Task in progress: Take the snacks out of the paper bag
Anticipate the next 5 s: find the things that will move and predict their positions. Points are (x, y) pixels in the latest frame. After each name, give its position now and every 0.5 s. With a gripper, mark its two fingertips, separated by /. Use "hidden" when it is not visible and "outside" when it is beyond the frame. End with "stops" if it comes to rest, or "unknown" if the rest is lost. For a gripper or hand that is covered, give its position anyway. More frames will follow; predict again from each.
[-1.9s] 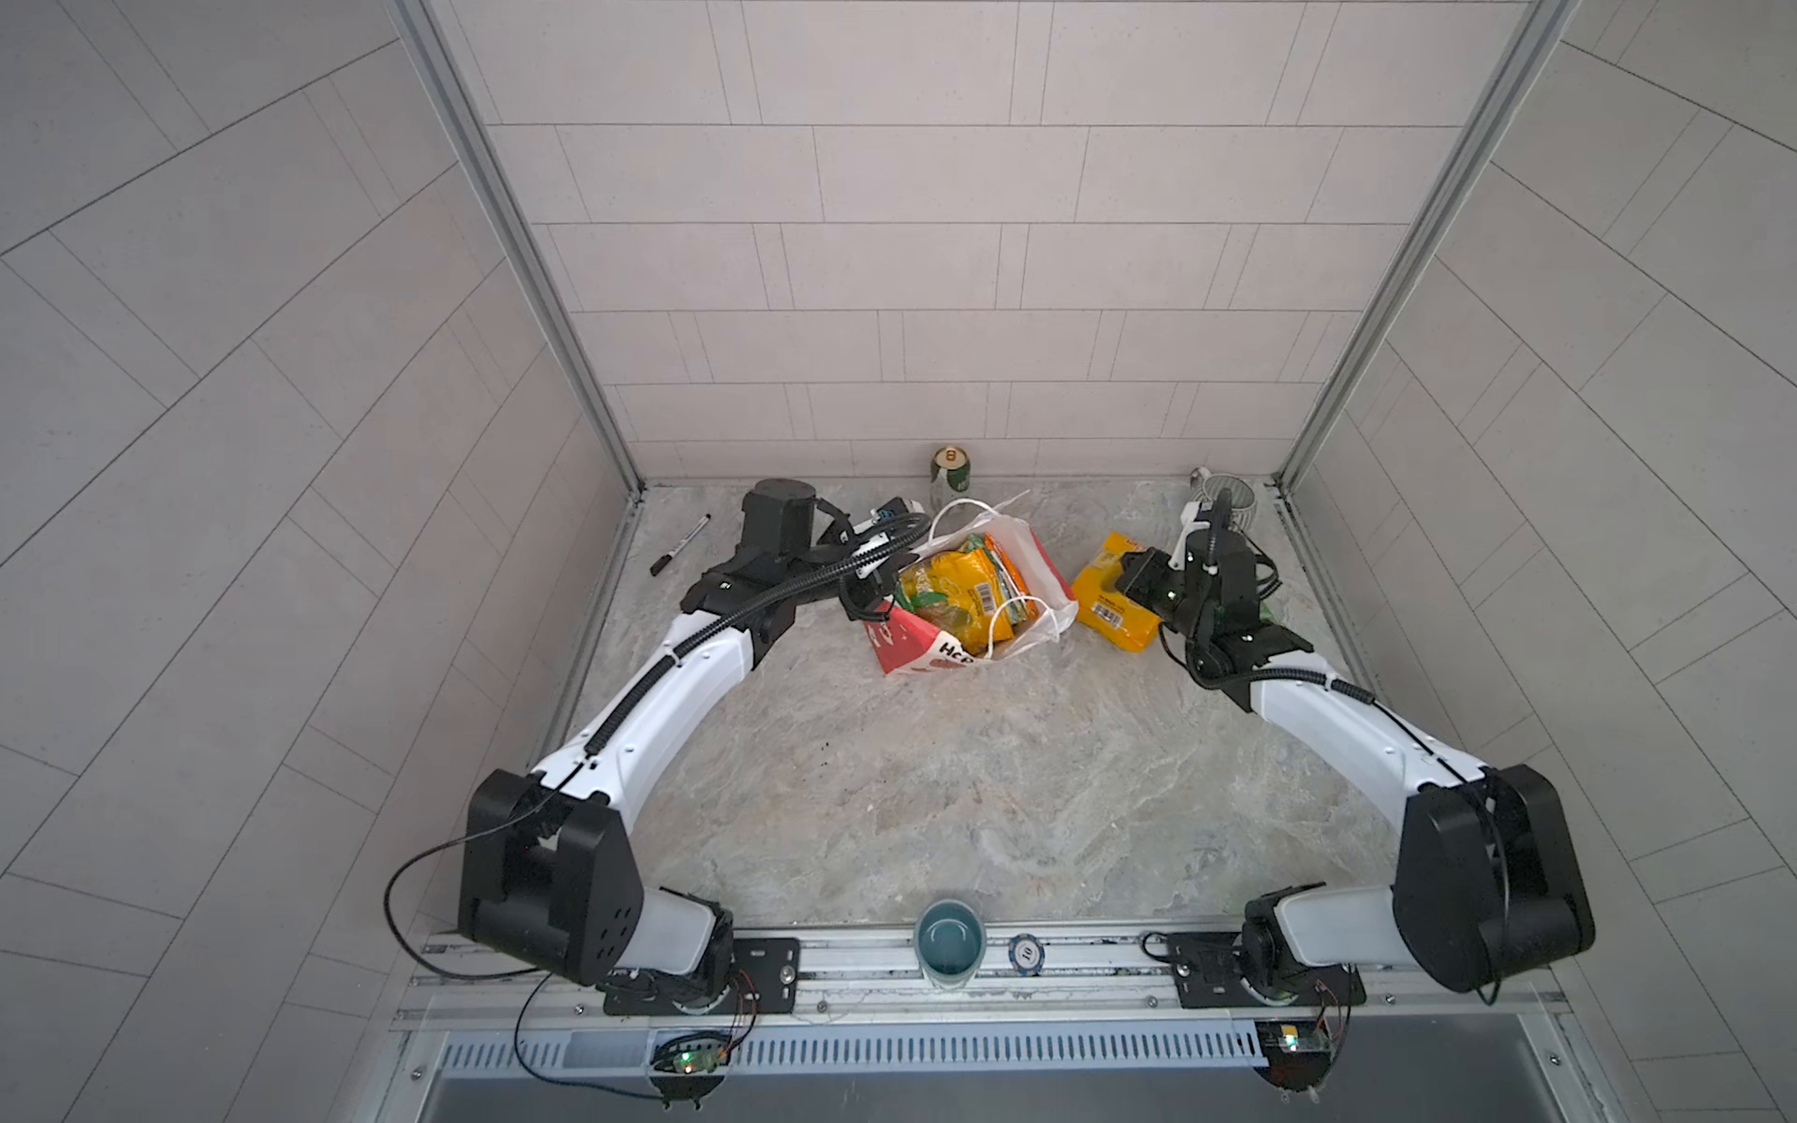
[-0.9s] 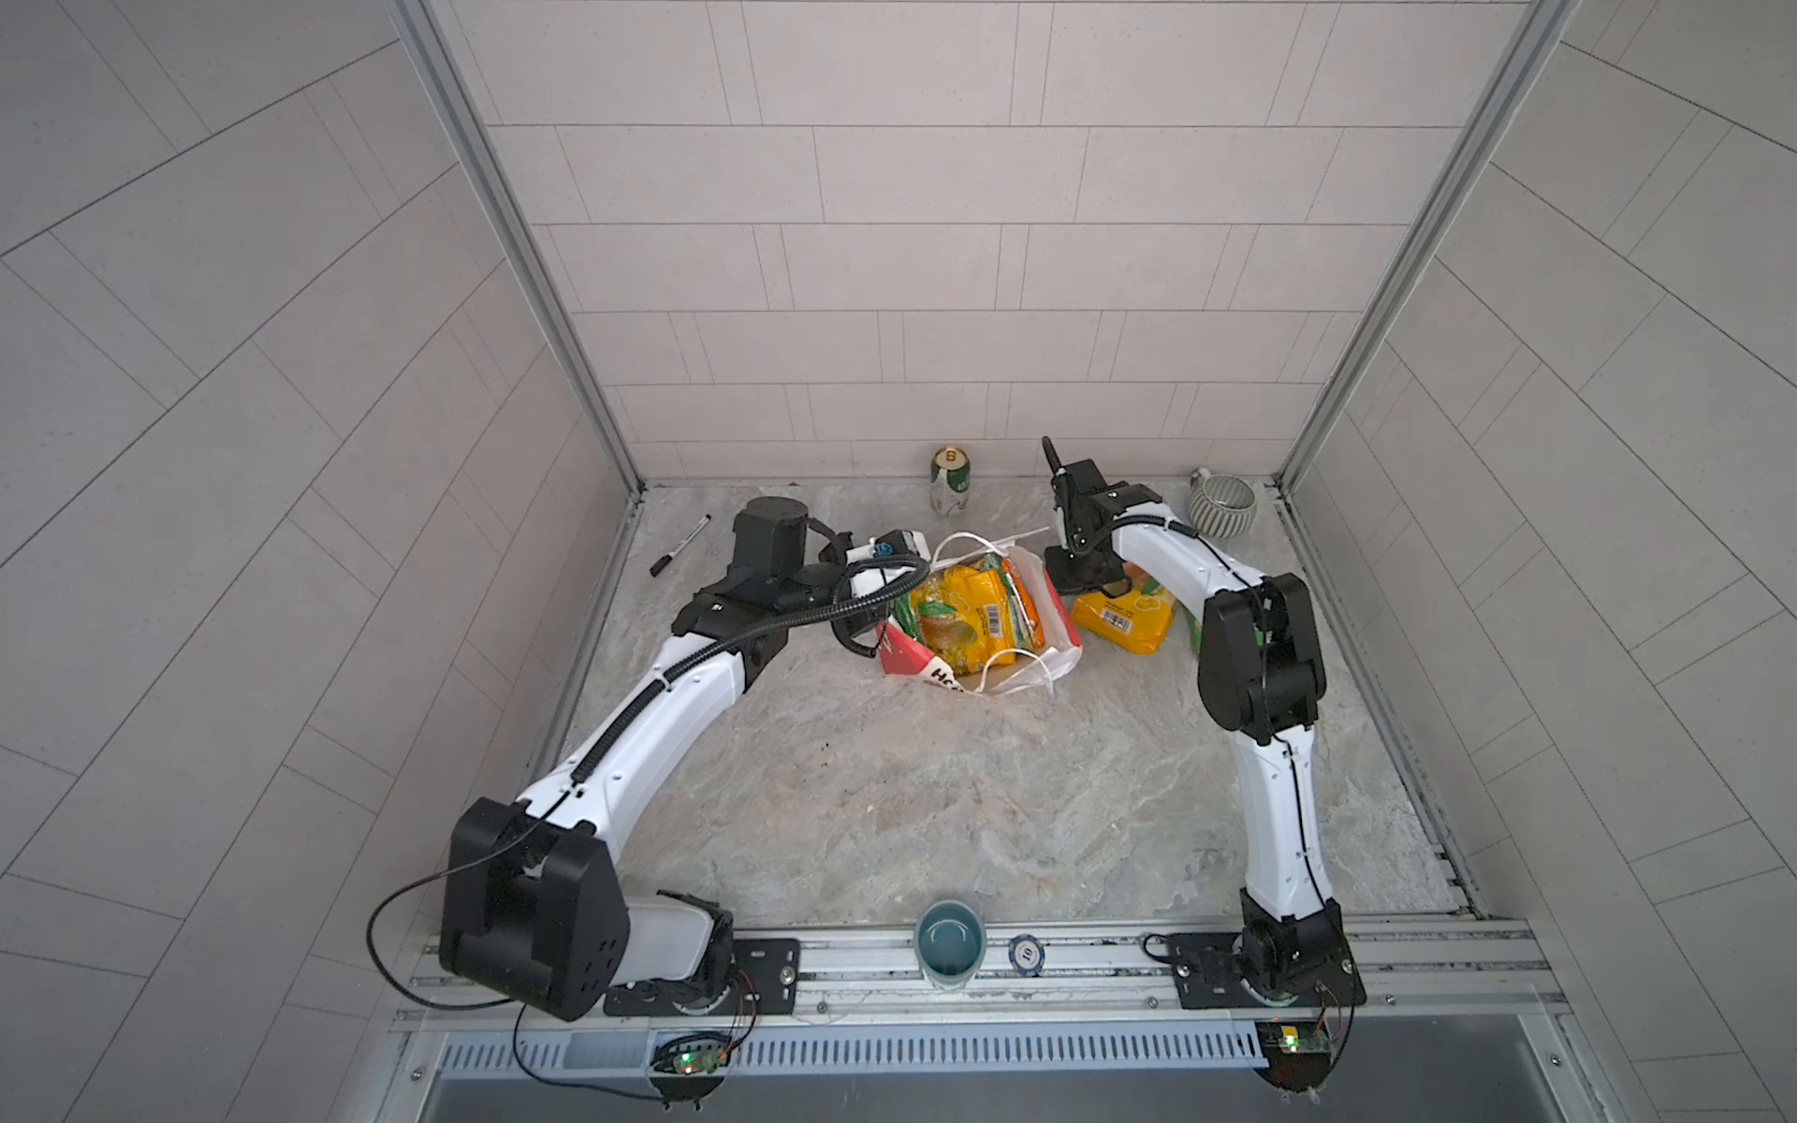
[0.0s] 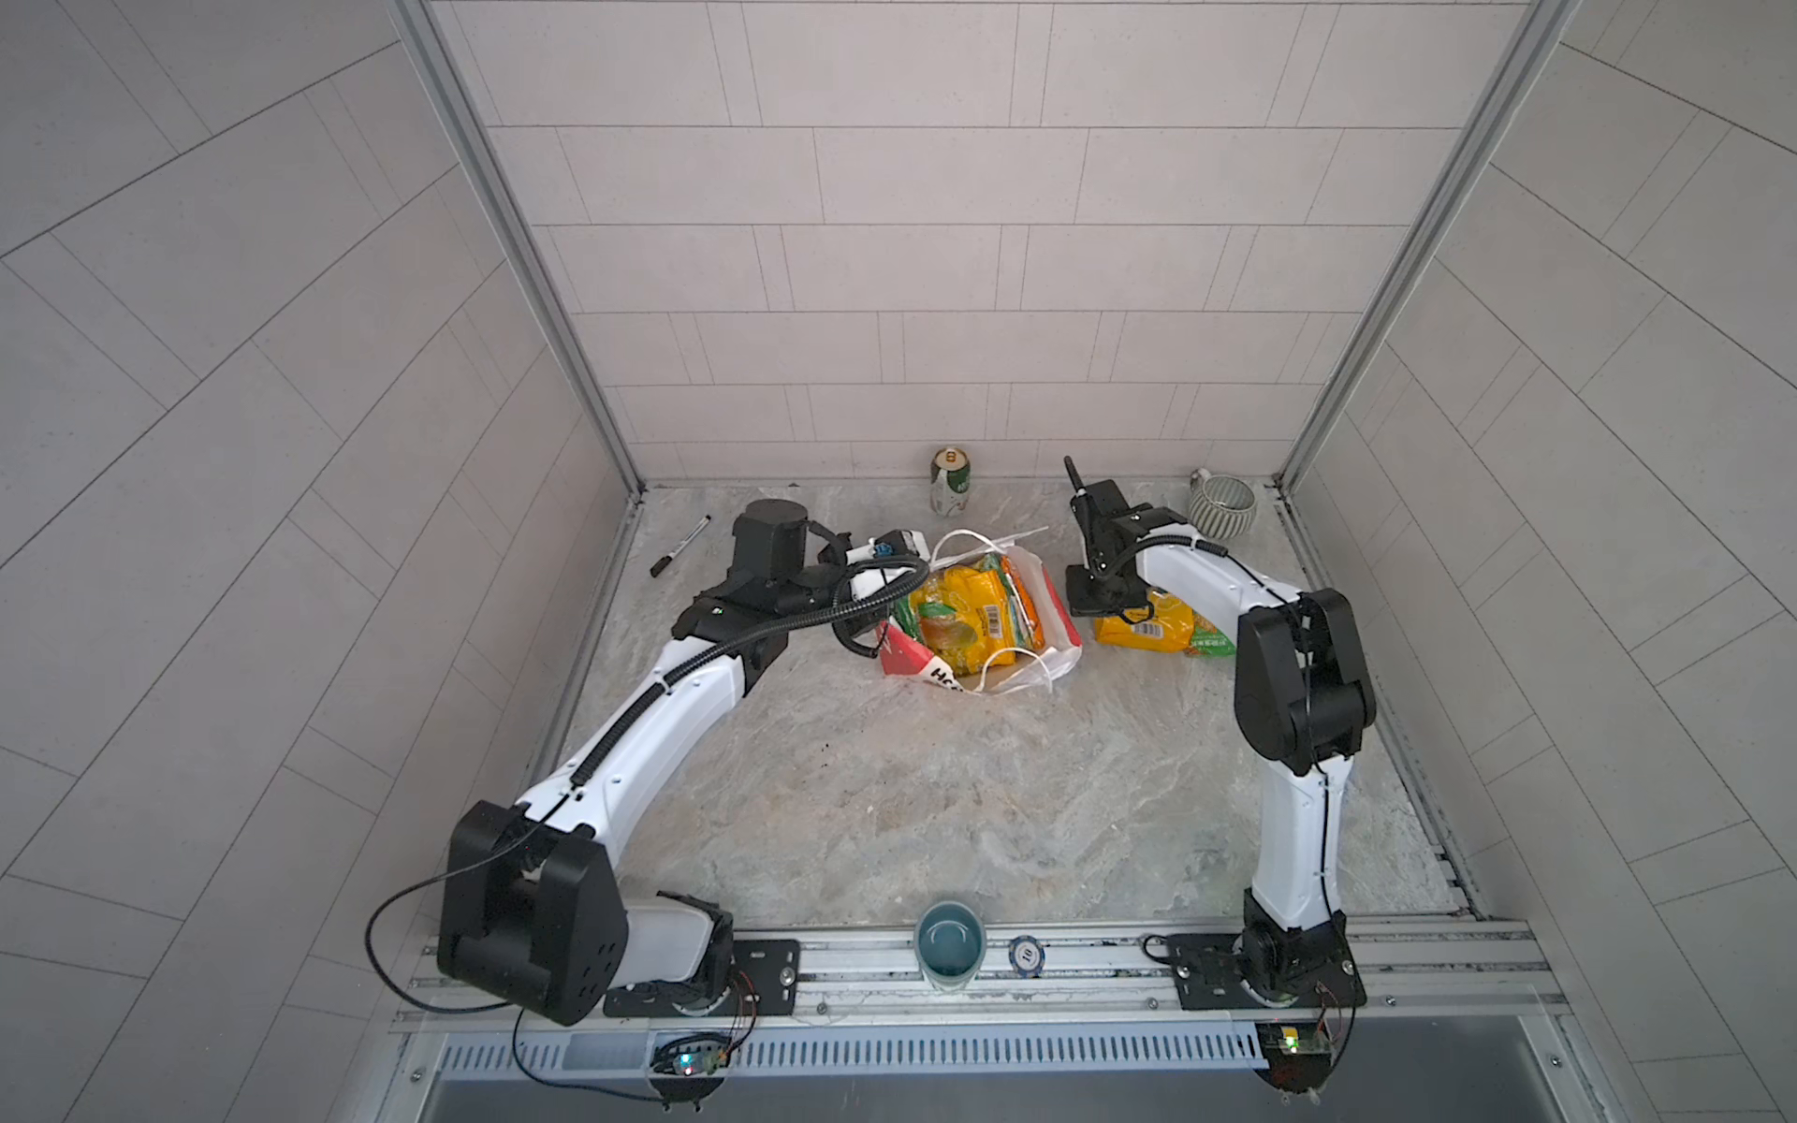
right gripper: (1070, 595)/(1081, 609) (1070, 595)/(1081, 609) (1078, 587)/(1088, 602) (1074, 566)/(1086, 613) (1015, 596)/(1032, 654) (987, 639)/(1007, 690) (996, 615)/(1011, 673) (1001, 606)/(1010, 664) (991, 618)/(1002, 671) (981, 628)/(995, 678) (977, 622)/(991, 669)

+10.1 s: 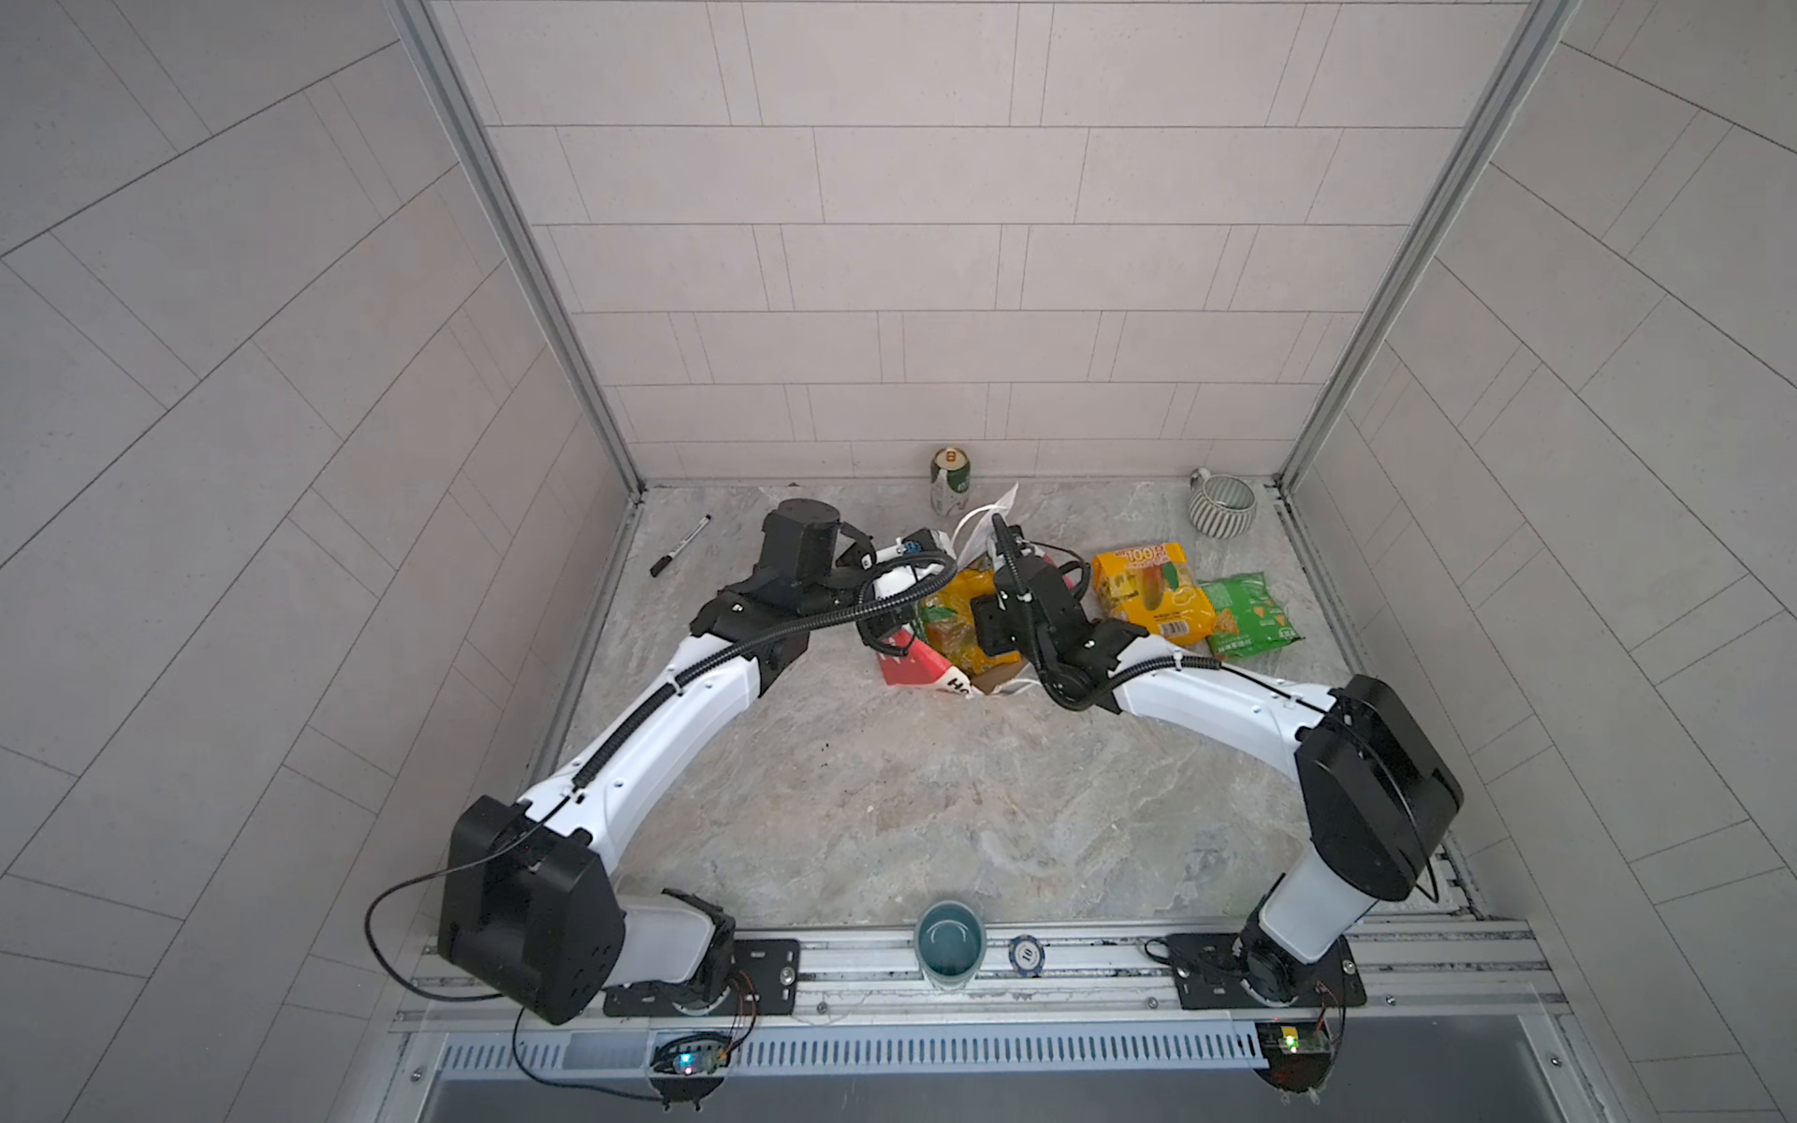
yellow snack pouch: (974, 618) (972, 618) (985, 615) (990, 615) (988, 616) (988, 618) (985, 616) (985, 612) (991, 605) (1011, 577) (1032, 550)
right gripper: (971, 604)/(983, 643) (969, 609)/(978, 633) (980, 606)/(983, 620) (991, 594)/(994, 604) (998, 590)/(1001, 599) (993, 592)/(996, 600) (993, 586)/(995, 594) (999, 577)/(999, 585) (1005, 572)/(1004, 580) (1034, 537)/(1033, 545) (1064, 501)/(1061, 510)

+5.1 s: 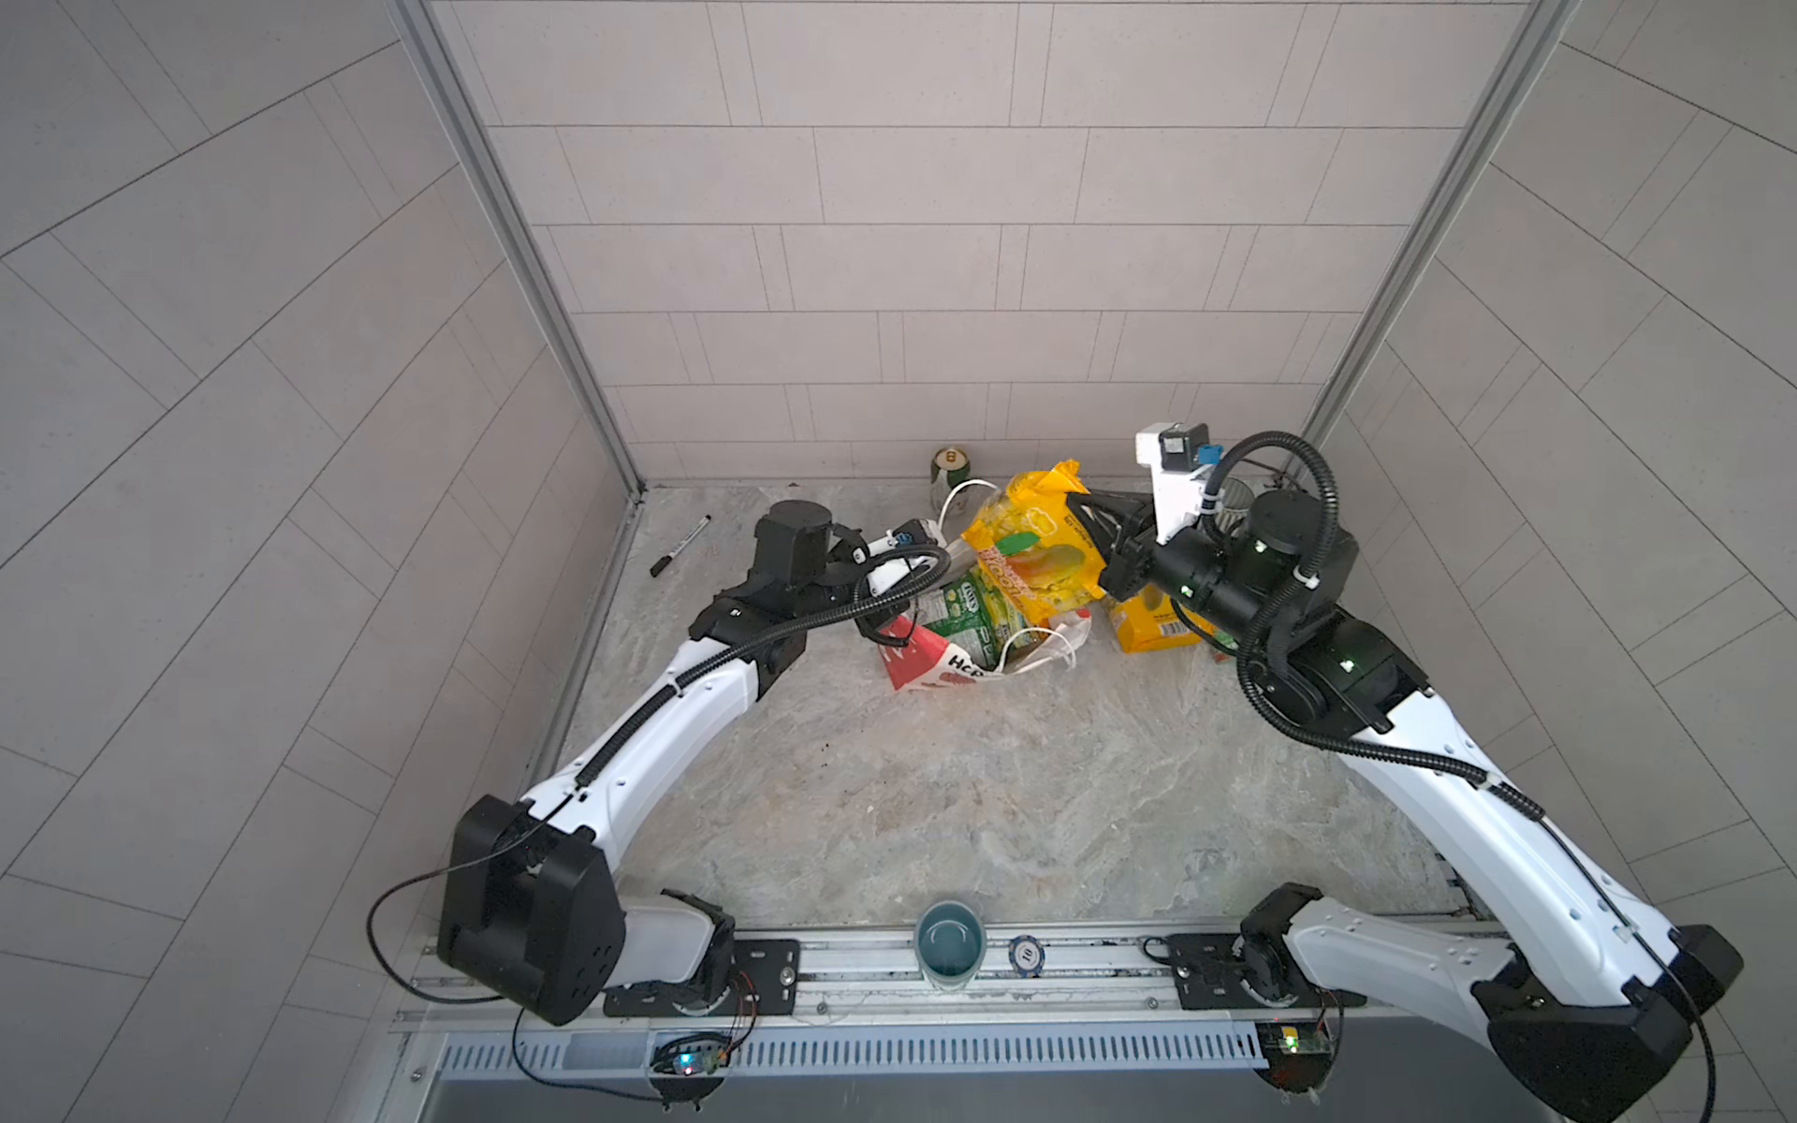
red and white paper bag: (983, 606) (983, 604) (983, 604) (981, 600) (967, 596) (946, 597) stops
yellow snack pouch: (1036, 545) (1125, 529) (1165, 575) (1144, 639) (1131, 619) (1106, 617) (1082, 632) (1075, 623) stops
dark green snack packet: (966, 618) (969, 612) (969, 612) (969, 610) (963, 602) (946, 601) (929, 604) stops
left gripper: (915, 595)/(910, 604) (915, 595)/(910, 604) (915, 594)/(910, 602) (913, 591)/(908, 599) (903, 586)/(898, 594) (889, 584)/(883, 592) stops
right gripper: (1070, 494)/(1067, 503) (1158, 482)/(1156, 492) (1185, 528)/(1185, 539) (1153, 589)/(1153, 600) (1119, 568)/(1119, 579) (1088, 566)/(1093, 576) (1065, 584)/(1080, 592) (1057, 568)/(1084, 579) (1050, 508)/(1087, 528) (1028, 570)/(1050, 584) (1023, 577)/(1040, 594)

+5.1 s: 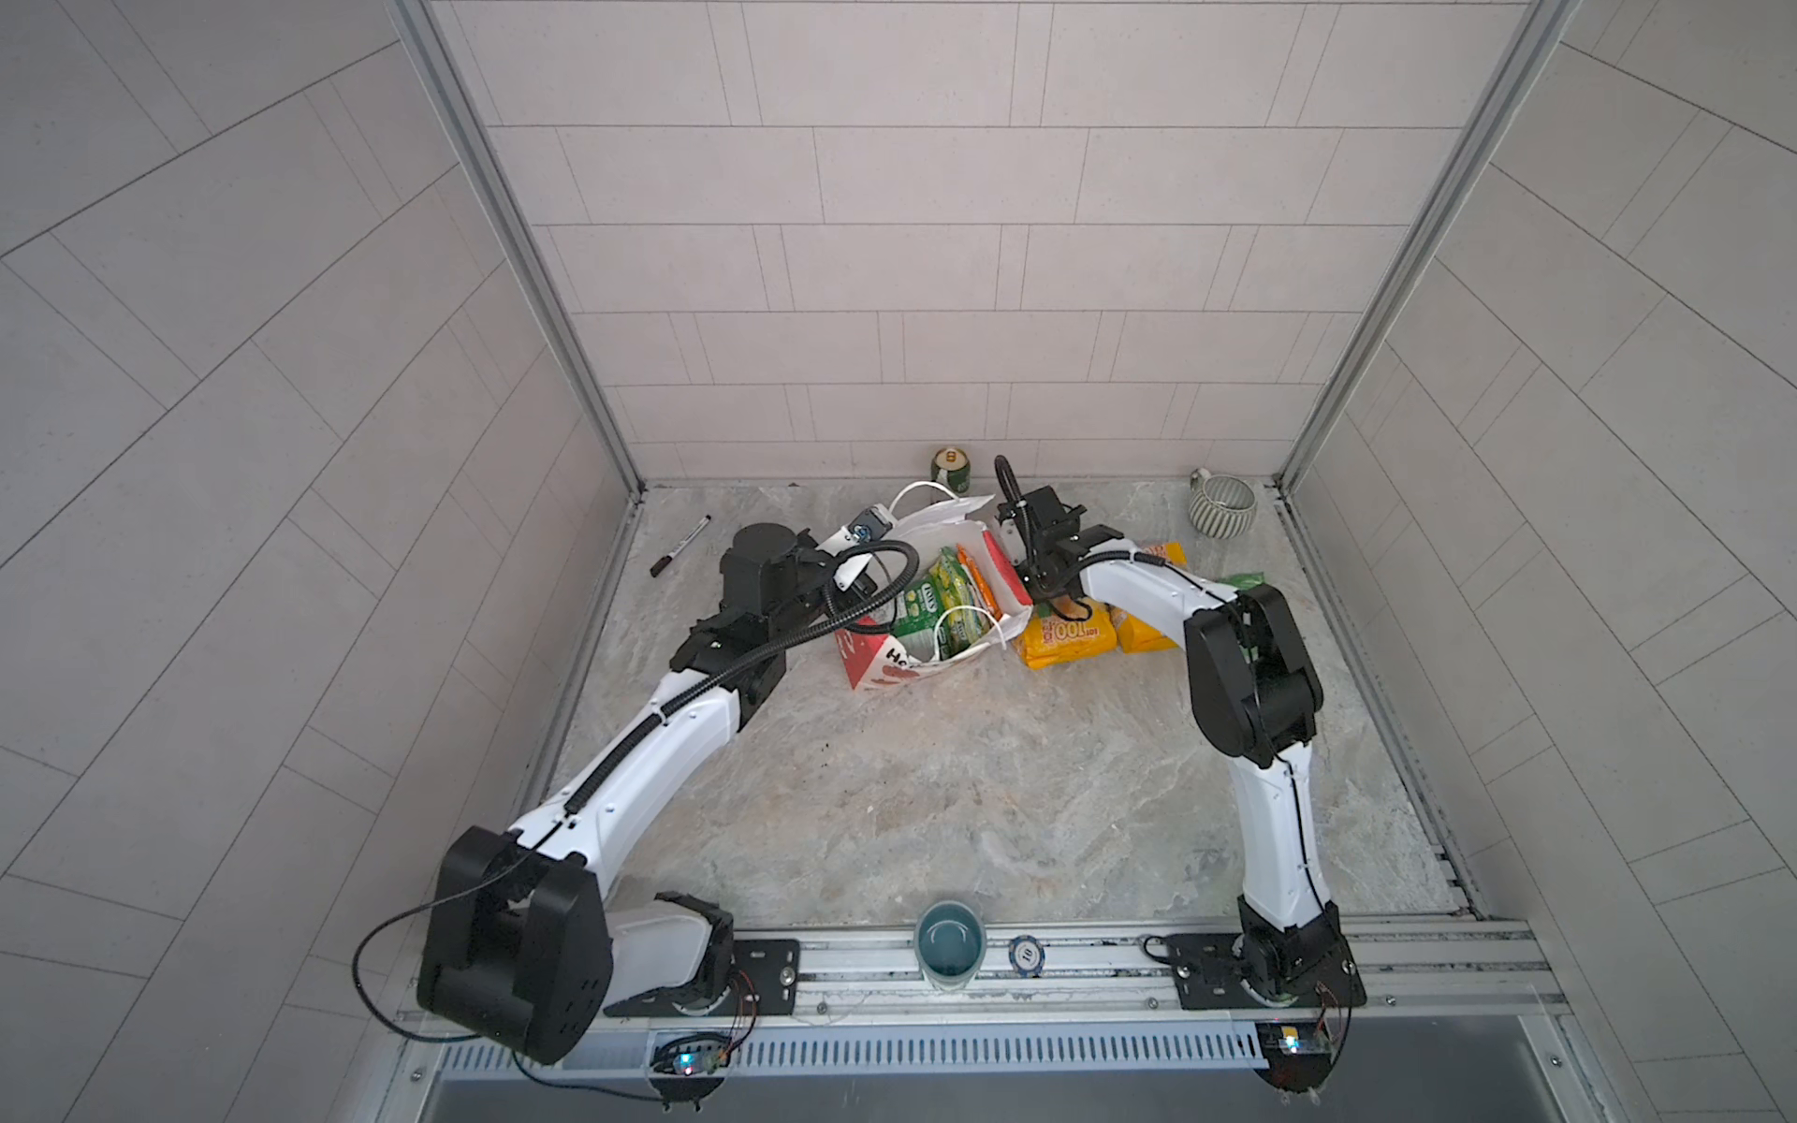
right gripper: (1022, 578)/(1039, 595) (1015, 580)/(1032, 597) (1011, 584)/(1028, 601) (1011, 590)/(1028, 606) (1012, 590)/(1029, 606) (1013, 595)/(1029, 612) (1011, 607)/(1026, 626) (1024, 604)/(1034, 627) (1039, 617)/(1045, 644) (1011, 682)/(1019, 706) (964, 656)/(973, 674)

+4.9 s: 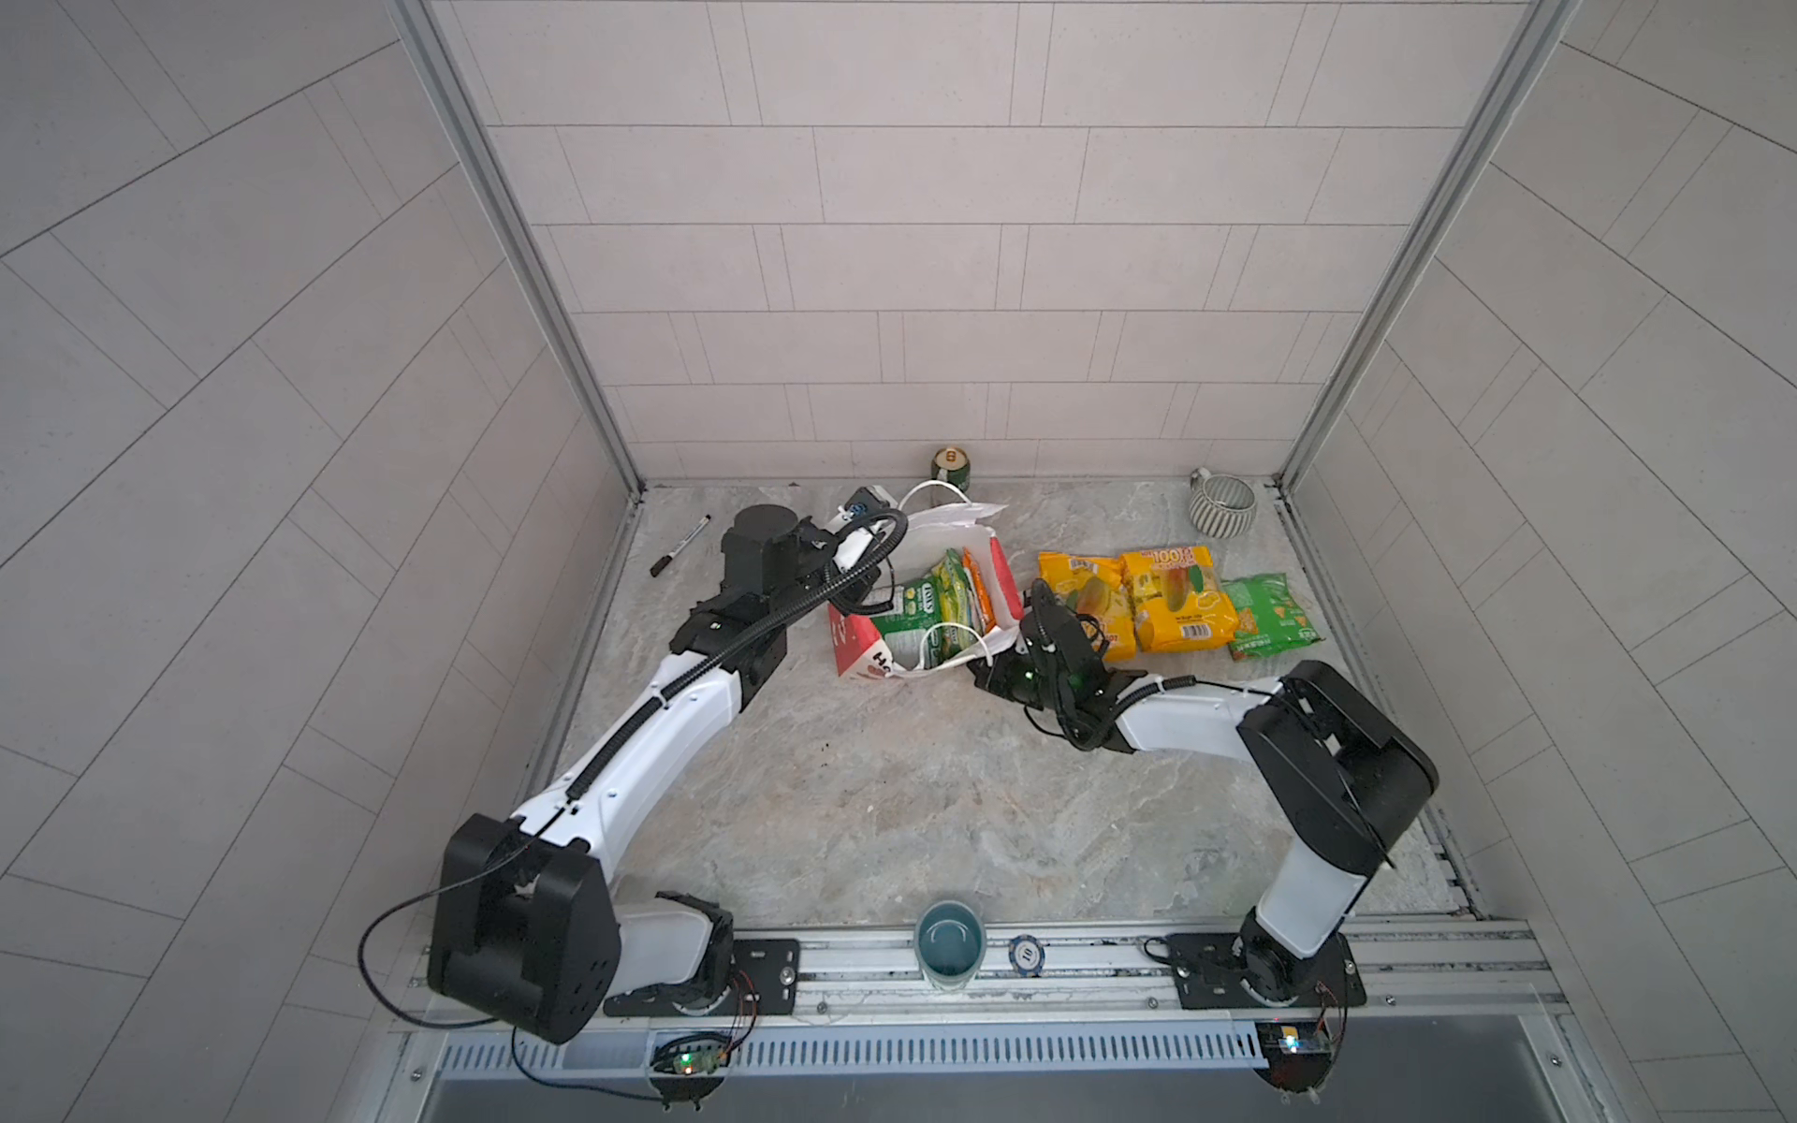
red and white paper bag: (927, 595) (915, 582) (937, 599) (957, 610) (966, 611) (973, 612) stops
dark green snack packet: (918, 612) (905, 587) (933, 591) (957, 594) (961, 593) stops
left gripper: (879, 576)/(873, 584) (871, 576)/(865, 585) (886, 604)/(882, 613) (905, 615)/(901, 624) (915, 612)/(910, 620) stops
right gripper: (971, 665)/(980, 685) (976, 647)/(984, 678) (1012, 603)/(1030, 663) (1015, 593)/(1037, 663) (995, 628)/(1010, 691) (979, 634)/(989, 694) (969, 598)/(977, 660) (986, 595)/(992, 647) (976, 592)/(982, 643) (978, 591)/(983, 641) (991, 584)/(997, 632)

